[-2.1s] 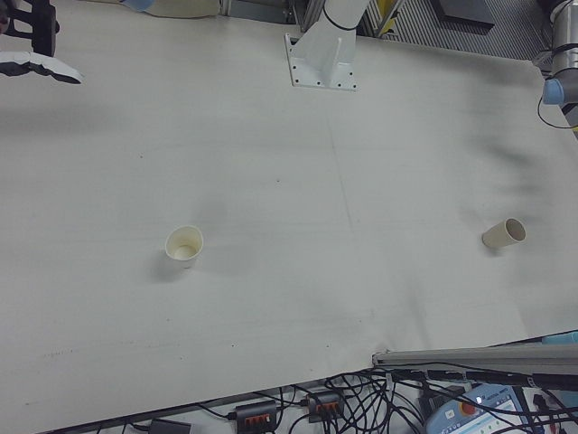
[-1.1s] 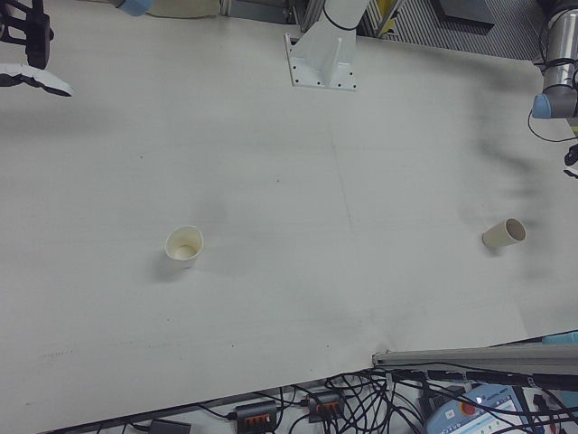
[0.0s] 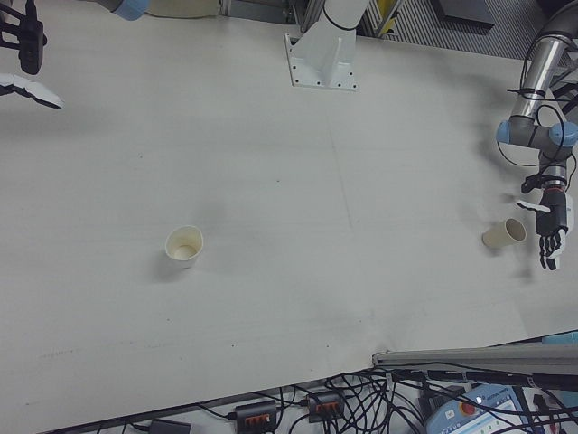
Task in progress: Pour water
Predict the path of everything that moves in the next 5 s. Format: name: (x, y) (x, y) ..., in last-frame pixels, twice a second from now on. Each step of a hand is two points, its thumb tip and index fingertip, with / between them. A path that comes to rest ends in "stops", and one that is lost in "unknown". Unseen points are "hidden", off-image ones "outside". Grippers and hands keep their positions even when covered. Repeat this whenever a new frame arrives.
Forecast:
brown paper cup: (504, 234) (504, 234) (504, 234) (503, 234) (502, 233) (502, 233) (501, 231) (499, 229) (498, 226) (520, 214) (544, 202)
left robot hand: (63, 105)/(0, 215) (62, 108)/(0, 218) (61, 110)/(0, 221) (58, 111)/(0, 222) (56, 111)/(0, 222) (54, 111)/(0, 222) (53, 111)/(0, 222) (53, 110)/(0, 222) (52, 109)/(0, 222) (44, 149)/(0, 262) (36, 190)/(0, 303)
right robot hand: (517, 203)/(554, 268) (505, 205)/(539, 268) (494, 207)/(527, 269) (490, 212)/(523, 272) (489, 215)/(520, 273) (489, 215)/(516, 272) (487, 216)/(508, 266) (484, 217)/(498, 258) (481, 218)/(489, 250) (505, 204)/(512, 241) (529, 191)/(537, 233)

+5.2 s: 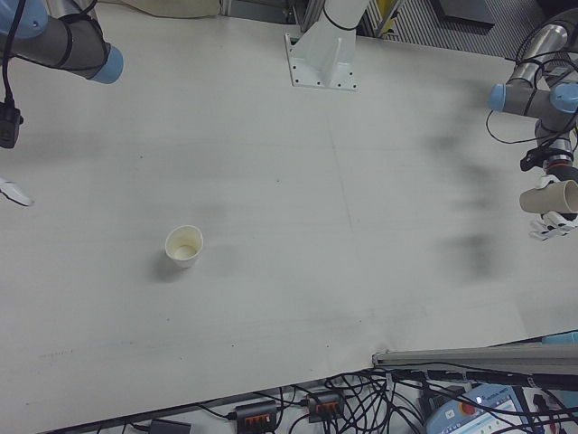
white paper cup: (184, 247) (184, 247) (184, 247) (184, 247) (184, 247) (186, 247) (188, 246) (190, 246) (192, 245) (201, 236) (212, 224)
brown paper cup: (551, 198) (562, 187) (567, 185) (568, 186) (569, 188) (569, 190) (568, 191) (567, 192) (568, 191) (569, 188) (571, 184)
left robot hand: (33, 203)/(0, 316) (79, 224)/(4, 335) (115, 228)/(38, 330) (146, 224)/(90, 311) (177, 219)/(142, 292) (194, 219)/(170, 286) (204, 222)/(184, 286) (212, 225)/(198, 286) (214, 222)/(203, 277) (221, 204)/(213, 270) (230, 181)/(224, 265)
right robot hand: (536, 186)/(545, 231) (550, 176)/(558, 225) (555, 173)/(564, 222) (556, 175)/(565, 222) (556, 177)/(565, 222) (556, 178)/(565, 223) (555, 180)/(564, 224) (555, 182)/(563, 225) (555, 180)/(563, 223) (556, 177)/(564, 219) (557, 174)/(565, 216)

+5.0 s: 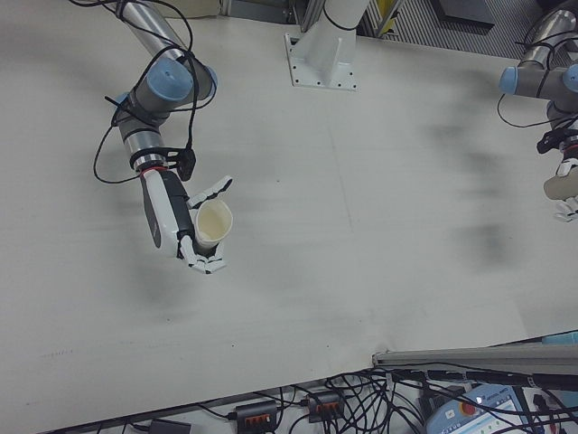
white paper cup: (213, 223) (219, 208) (280, 192) (341, 176) (377, 161) (389, 138) (395, 104) (392, 94) (370, 129) (349, 165) (336, 181)
brown paper cup: (571, 184) (559, 177) (494, 165) (429, 153) (397, 146) (393, 142) (389, 139) (387, 136) (387, 136) (387, 135) (413, 142)
left robot hand: (230, 179)/(225, 264) (243, 151)/(235, 254) (301, 135)/(298, 236) (358, 119)/(362, 219) (392, 109)/(402, 201) (403, 96)/(419, 175) (408, 75)/(432, 137) (411, 63)/(442, 111) (409, 67)/(448, 109) (408, 72)/(453, 107) (383, 78)/(415, 96)
right robot hand: (557, 174)/(565, 215) (546, 165)/(552, 208) (479, 152)/(486, 196) (412, 138)/(420, 184) (381, 130)/(389, 177) (377, 127)/(385, 172) (372, 123)/(380, 163) (369, 121)/(376, 155) (369, 119)/(375, 150) (369, 117)/(373, 144) (394, 125)/(400, 154)

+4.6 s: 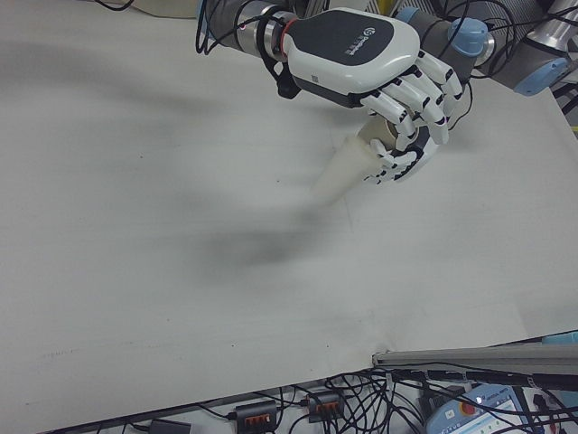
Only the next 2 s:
white paper cup: (345, 171) (334, 183) (328, 194) (348, 200) (365, 206)
brown paper cup: (387, 135) (418, 144) (453, 156) (505, 182) (552, 204)
left robot hand: (408, 72)/(453, 107) (378, 79)/(407, 94) (346, 80)/(359, 81) (306, 51)/(301, 59) (269, 24)/(249, 40)
right robot hand: (368, 117)/(373, 143) (399, 126)/(406, 156) (433, 140)/(443, 172) (487, 170)/(498, 197) (536, 197)/(548, 221)

